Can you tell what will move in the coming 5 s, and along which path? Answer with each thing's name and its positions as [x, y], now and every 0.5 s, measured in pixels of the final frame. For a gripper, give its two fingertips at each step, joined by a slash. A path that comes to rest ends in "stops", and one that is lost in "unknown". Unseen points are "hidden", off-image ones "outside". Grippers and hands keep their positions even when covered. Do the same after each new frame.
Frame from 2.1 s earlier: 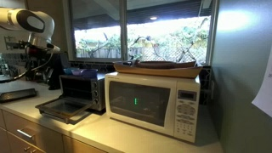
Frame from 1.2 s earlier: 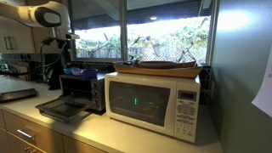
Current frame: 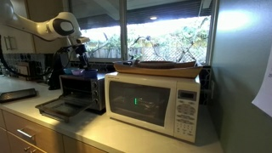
dark blue bowl: [89, 73] [89, 73] [90, 73] [90, 73] [93, 73] [94, 71] [92, 68] [89, 67] [87, 65] [84, 62] [80, 61]
gripper: [88, 71]/[89, 68] [92, 72]/[91, 70] [95, 75]/[94, 73] [96, 75]/[95, 75] [96, 74]/[96, 74] [98, 73]/[98, 73] [95, 68]/[95, 68] [92, 66]/[91, 66] [92, 66]/[91, 66] [91, 61]/[91, 61] [86, 59]/[86, 59]

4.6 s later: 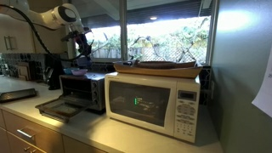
gripper: [90, 60]/[90, 60] [86, 59]/[86, 60] [84, 60]/[84, 61] [85, 59]/[85, 60] [87, 59]/[87, 59] [89, 58]/[88, 59] [89, 58]/[89, 58] [88, 57]/[88, 58] stops

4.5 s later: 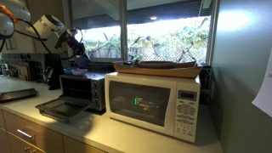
dark blue bowl: [82, 61] [82, 60] [83, 60] [83, 59] [84, 59] [83, 58] [81, 57] [76, 57] [74, 58] stops
gripper: [88, 57]/[87, 57] [87, 56]/[87, 57] [87, 56]/[87, 56] [88, 55]/[88, 55] [89, 54]/[89, 55] [88, 54]/[88, 54] [86, 53]/[86, 53] [81, 54]/[81, 54] [78, 55]/[78, 55] stops

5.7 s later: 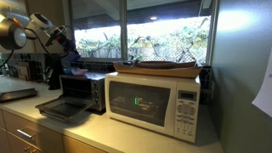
dark blue bowl: [74, 57] [74, 57] [74, 57] [75, 57] [75, 57] [75, 57] [75, 57] [75, 57] [78, 56] [86, 54] [94, 58]
gripper: [78, 53]/[78, 53] [79, 53]/[78, 53] [79, 53]/[79, 53] [79, 53]/[79, 53] [80, 52]/[79, 53] [80, 52]/[80, 52] [80, 52]/[80, 52] [81, 53]/[81, 53] [82, 53]/[82, 53] [92, 51]/[91, 51] [98, 57]/[98, 58]

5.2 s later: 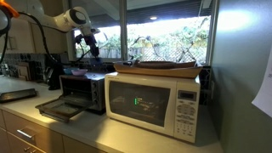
dark blue bowl: [96, 61] [96, 67] [97, 69] [98, 71] [99, 72] stops
gripper: [99, 61]/[99, 61] [99, 69]/[99, 69] [97, 72]/[97, 72] [99, 73]/[99, 73] [100, 74]/[100, 73] [99, 75]/[100, 74] [98, 69]/[100, 67] [89, 65]/[88, 63] [83, 67]/[78, 65] [83, 67]/[78, 66] [84, 70]/[79, 68]

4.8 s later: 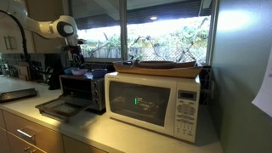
light purple bowl: [79, 72] [79, 72] [79, 72] [79, 72] [79, 72] [78, 70] [73, 71] [67, 75] [63, 81] [66, 84] [70, 85]
gripper: [83, 69]/[78, 67] [84, 71]/[80, 70] [84, 73]/[81, 72] [84, 74]/[82, 73] [83, 72]/[83, 72] [83, 70]/[82, 70] [77, 71]/[77, 71] [70, 76]/[70, 76] [64, 83]/[64, 83] [66, 87]/[66, 87] [70, 89]/[70, 89]

